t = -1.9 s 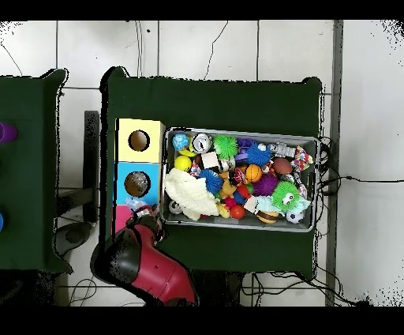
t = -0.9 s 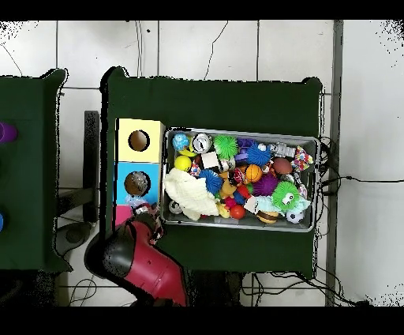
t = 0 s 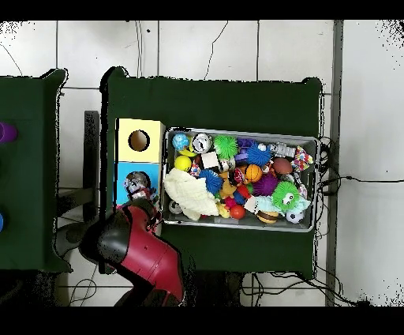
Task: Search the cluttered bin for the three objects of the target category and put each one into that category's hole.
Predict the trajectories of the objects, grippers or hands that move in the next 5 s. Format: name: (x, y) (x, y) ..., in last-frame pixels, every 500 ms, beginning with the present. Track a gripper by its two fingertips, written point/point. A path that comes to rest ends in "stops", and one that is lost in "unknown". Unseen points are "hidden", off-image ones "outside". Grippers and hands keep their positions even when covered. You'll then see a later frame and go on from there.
crushed clear plastic bottle: (134, 190) (133, 181) (133, 176) (133, 173) (134, 172) (135, 171) (136, 170) (135, 170) (134, 171) stops
gripper: (158, 191)/(159, 194) (155, 183)/(156, 185) (156, 181)/(157, 183) (159, 181)/(160, 183) (159, 178)/(160, 180) (159, 174)/(160, 176) stops

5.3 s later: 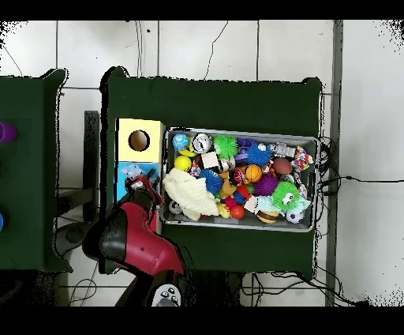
crushed clear plastic bottle: (132, 173) (131, 179) (129, 182) (129, 182) (128, 184) (127, 188) stops
gripper: (157, 173)/(160, 176) (156, 170)/(163, 180) (156, 170)/(163, 180) (157, 172)/(164, 182) (154, 180)/(161, 190) (147, 182)/(154, 193) (146, 181)/(153, 192) (147, 180)/(154, 191) (150, 182)/(157, 193) (154, 187)/(161, 197) (156, 187)/(163, 197)

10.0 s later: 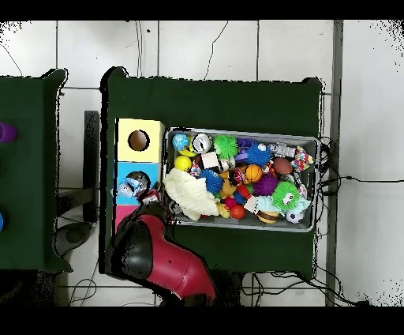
gripper: (162, 187)/(168, 198) (156, 188)/(163, 199) (156, 192)/(162, 203) (158, 194)/(165, 205) (161, 196)/(168, 206) (152, 196)/(159, 206) (151, 196)/(158, 206) (154, 196)/(161, 206) (155, 195)/(161, 205) (155, 193)/(161, 203) (155, 189)/(162, 200)

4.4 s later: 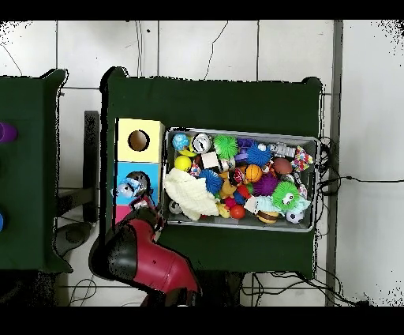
gripper: (155, 193)/(162, 204) (155, 189)/(162, 200) (151, 184)/(158, 195) (141, 180)/(148, 191) (144, 181)/(151, 191) (145, 179)/(152, 189) (144, 179)/(152, 189) (143, 179)/(151, 189) (144, 179)/(151, 189) (142, 179)/(150, 189) (135, 183)/(143, 193)

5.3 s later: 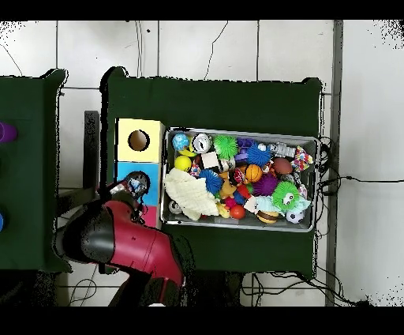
gripper: (134, 181)/(142, 192) (140, 183)/(140, 183) (145, 179)/(145, 179) (150, 167)/(150, 167) (149, 165)/(149, 165) (149, 165)/(149, 165) (146, 170)/(146, 170) (138, 182)/(138, 182) (138, 184)/(138, 184) (142, 180)/(142, 180) (150, 177)/(150, 177)

